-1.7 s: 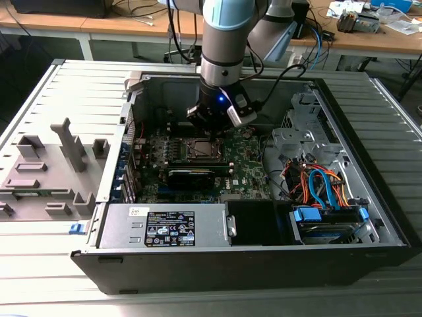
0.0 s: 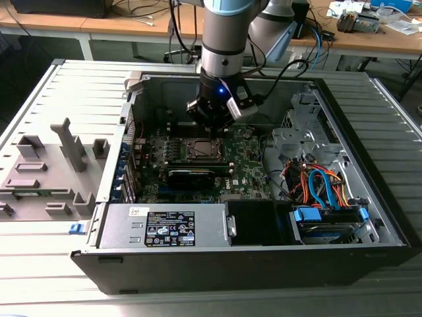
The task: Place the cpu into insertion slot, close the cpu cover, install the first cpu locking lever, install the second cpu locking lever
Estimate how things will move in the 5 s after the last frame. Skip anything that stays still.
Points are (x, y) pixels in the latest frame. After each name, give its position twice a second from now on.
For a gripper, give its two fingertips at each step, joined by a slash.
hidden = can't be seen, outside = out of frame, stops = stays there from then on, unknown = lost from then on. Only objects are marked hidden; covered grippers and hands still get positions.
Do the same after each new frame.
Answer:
gripper: (214, 138)/(213, 138) (214, 136)/(213, 136) (214, 135)/(213, 135) (214, 135)/(213, 135) (214, 135)/(213, 135) (214, 136)/(214, 136) (214, 139)/(214, 139) (215, 145)/(214, 145) (215, 151)/(215, 151) stops

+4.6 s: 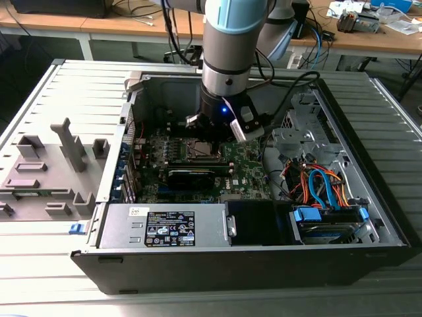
gripper: (215, 152)/(215, 152) (215, 153)/(215, 153) (215, 153)/(215, 153) (215, 155)/(215, 155) (214, 156)/(213, 156) (213, 157)/(212, 157) (212, 159)/(212, 159) (211, 160)/(211, 160) (211, 162)/(211, 162) (210, 163)/(210, 163) (206, 159)/(206, 159)

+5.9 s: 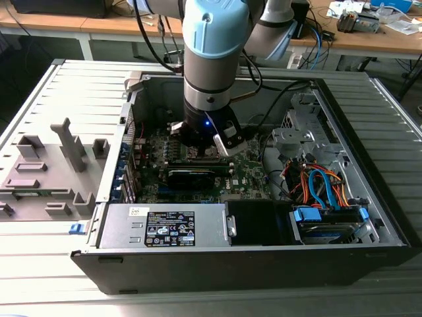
gripper: (203, 154)/(202, 154) (199, 154)/(199, 154) (194, 156)/(194, 156) (192, 157)/(191, 158) (188, 159)/(188, 159) (187, 161)/(187, 161) stops

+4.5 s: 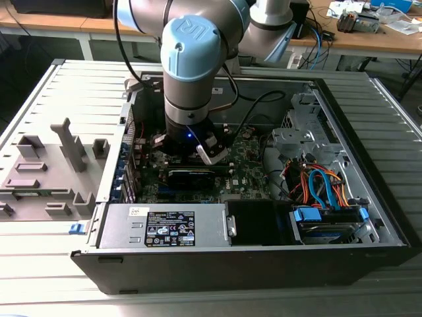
metal cpu locking lever: hidden hidden (191, 155) (193, 155) (196, 155) (199, 155) (201, 156) stops
gripper: (185, 160)/(185, 161) (185, 161)/(185, 161) (185, 159)/(185, 159) (190, 158)/(190, 158) (197, 158)/(197, 158) (204, 158)/(204, 158) (210, 158)/(210, 158) (218, 158)/(218, 158) (222, 150)/(222, 151) (221, 146)/(221, 146) (220, 144)/(219, 144)

